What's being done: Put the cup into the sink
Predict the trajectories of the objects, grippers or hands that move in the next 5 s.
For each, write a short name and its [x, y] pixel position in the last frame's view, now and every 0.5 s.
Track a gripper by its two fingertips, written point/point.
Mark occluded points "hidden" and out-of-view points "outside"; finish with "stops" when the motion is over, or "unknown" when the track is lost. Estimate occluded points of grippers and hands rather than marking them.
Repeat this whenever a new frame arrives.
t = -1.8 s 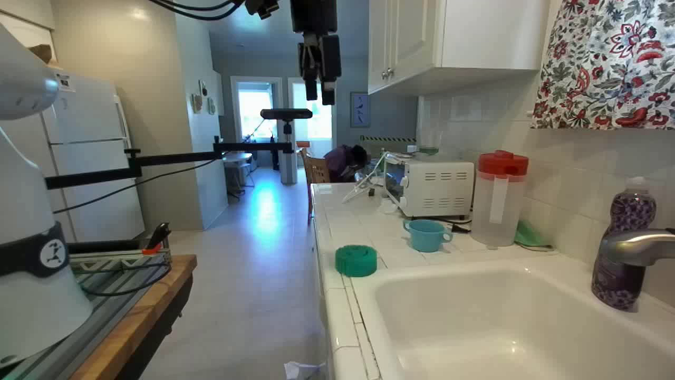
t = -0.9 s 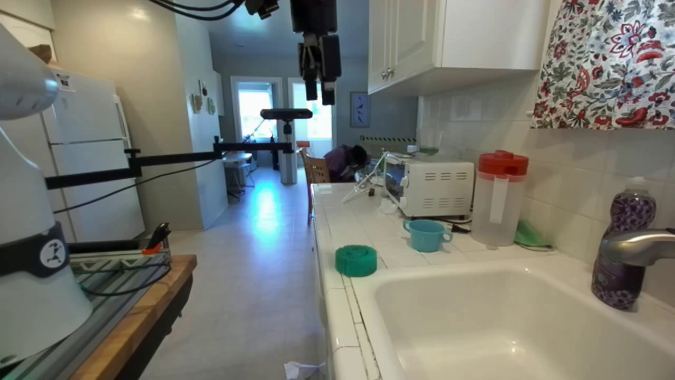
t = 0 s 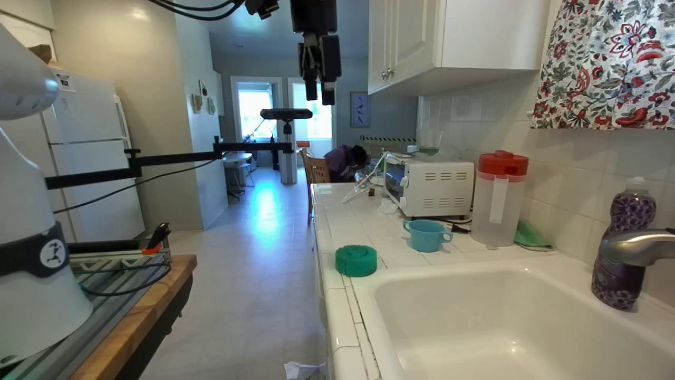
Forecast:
gripper: [330, 104]/[314, 101] [330, 104]/[314, 101] [330, 104]/[314, 101] [330, 104]/[314, 101] [330, 104]/[314, 101] [331, 104]/[315, 101] [376, 99]/[357, 98] [400, 111]/[389, 105] [401, 123]/[395, 115] [405, 130]/[401, 121] [420, 164]/[418, 148]

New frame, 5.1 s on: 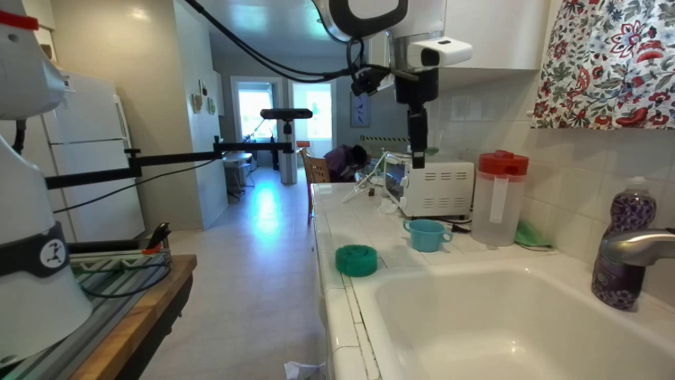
gripper: [421, 167]/[418, 151] [431, 186]/[428, 169] [433, 188]/[430, 171] [423, 210]/[422, 192] [437, 219]/[431, 201] [440, 229]/[431, 212] [438, 237]/[430, 221] [435, 246]/[426, 230] stops

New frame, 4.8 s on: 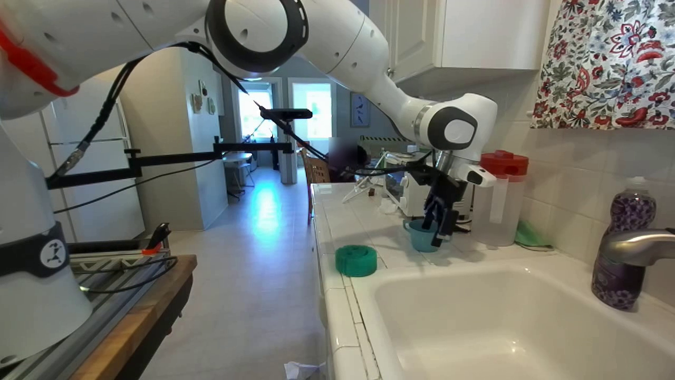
teal two-handled cup: [427, 235] [427, 235] [427, 235] [427, 235] [427, 235] [425, 235] [423, 236] [434, 239] [452, 245] [445, 252] [437, 254]
gripper: [436, 246]/[426, 231] [430, 249]/[421, 234] [426, 251]/[421, 242] [426, 251]/[421, 242] [426, 251]/[421, 243] [426, 251]/[422, 244] [425, 248]/[424, 246] [439, 250]/[438, 249] [450, 259]/[451, 257] [439, 266]/[440, 264] [419, 269]/[420, 267]

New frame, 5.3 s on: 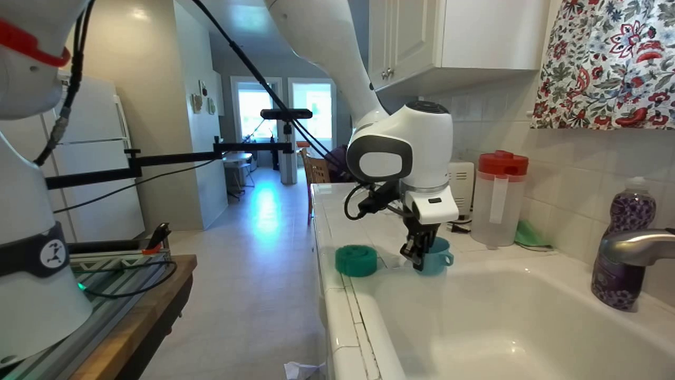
teal two-handled cup: [431, 255] [462, 267] [487, 282] [501, 315] [518, 320] [529, 337] [552, 355] [534, 355] [521, 355] [516, 360] [513, 366]
gripper: [419, 269]/[421, 267] [448, 281]/[450, 279] [466, 297]/[468, 295] [476, 329]/[479, 326] [493, 332]/[496, 329] [498, 345]/[501, 343] [523, 363]/[526, 361] [502, 360]/[505, 359] [491, 361]/[494, 359] [491, 364]/[494, 363] [488, 371]/[490, 370]

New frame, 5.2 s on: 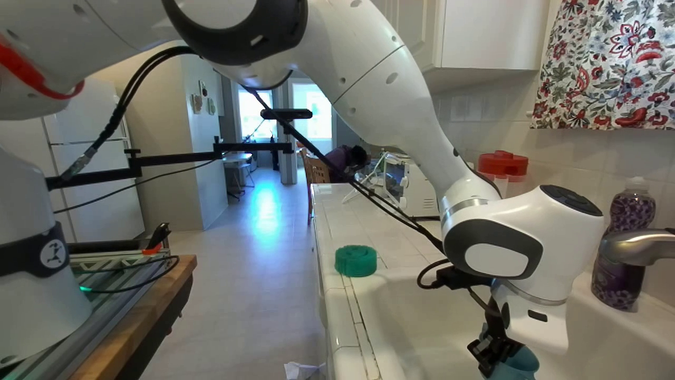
teal two-handled cup: [513, 368] [520, 374] [525, 377] [528, 378] [523, 375] [499, 368] [487, 365] [480, 365] [474, 365] [471, 364] [482, 360]
gripper: [486, 375]/[488, 373] outside outside outside outside [478, 376]/[480, 375] [472, 377]/[474, 376] [465, 377]/[467, 376] [460, 376]/[461, 375] [457, 376]/[459, 374] [467, 372]/[468, 371]

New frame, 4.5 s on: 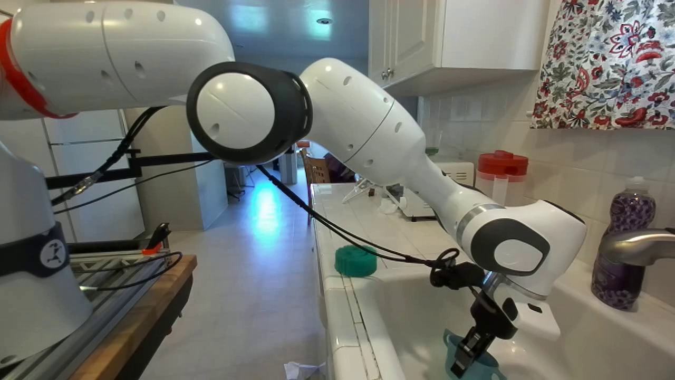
teal two-handled cup: [470, 364] [483, 359] [495, 355] [500, 356] [498, 358] [497, 360] [501, 356] [501, 356] [501, 363] stops
gripper: [457, 376]/[459, 374] [468, 372]/[470, 370] [482, 368]/[483, 366] [487, 368]/[489, 366] [487, 373]/[488, 371] [485, 374]/[486, 372] [489, 370]/[490, 368] [489, 370]/[491, 368] [487, 372]/[492, 366] [484, 374]/[497, 354] [462, 343]/[477, 325]

